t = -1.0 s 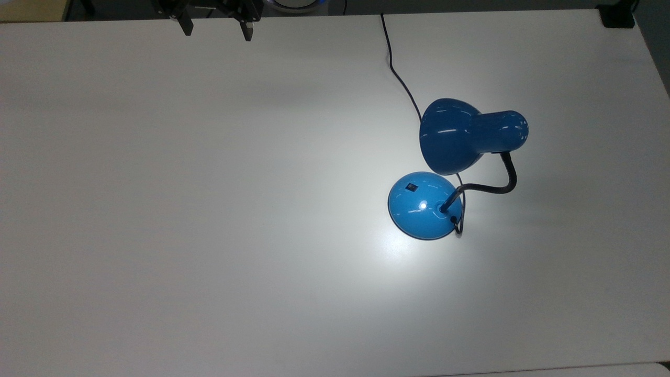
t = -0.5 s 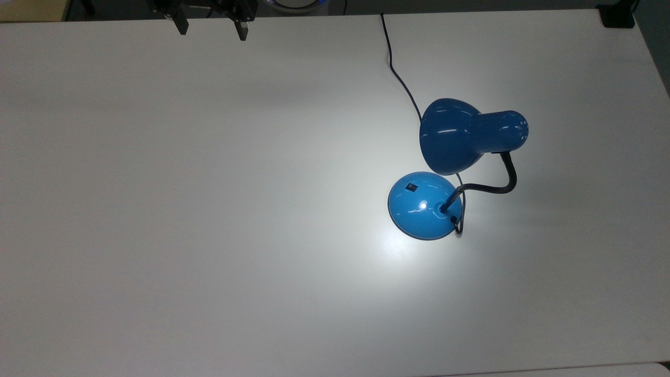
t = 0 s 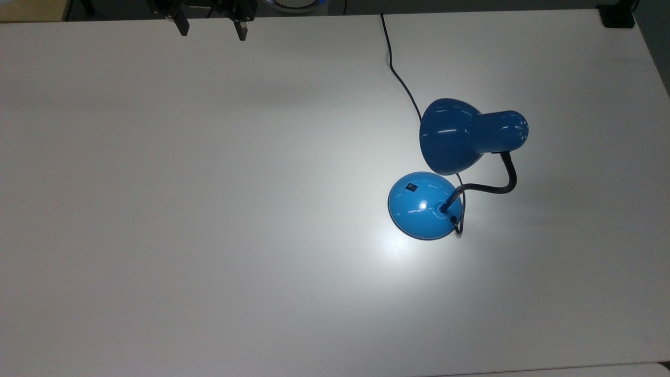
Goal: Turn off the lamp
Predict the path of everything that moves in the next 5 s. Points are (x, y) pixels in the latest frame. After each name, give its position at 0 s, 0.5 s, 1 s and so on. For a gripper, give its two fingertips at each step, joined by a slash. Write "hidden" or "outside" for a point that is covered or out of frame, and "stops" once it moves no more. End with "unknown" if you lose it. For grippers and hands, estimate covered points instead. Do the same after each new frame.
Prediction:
gripper: (191, 35)/(243, 39) (238, 55)/(248, 53) (314, 118)/(314, 118) (377, 162)/(377, 162) (398, 180)/(399, 180) (401, 192)/(402, 192) (406, 192)/(407, 192) (410, 192)/(410, 192) (412, 191)/(413, 191) (410, 190)/(411, 189) (375, 174)/(376, 174)

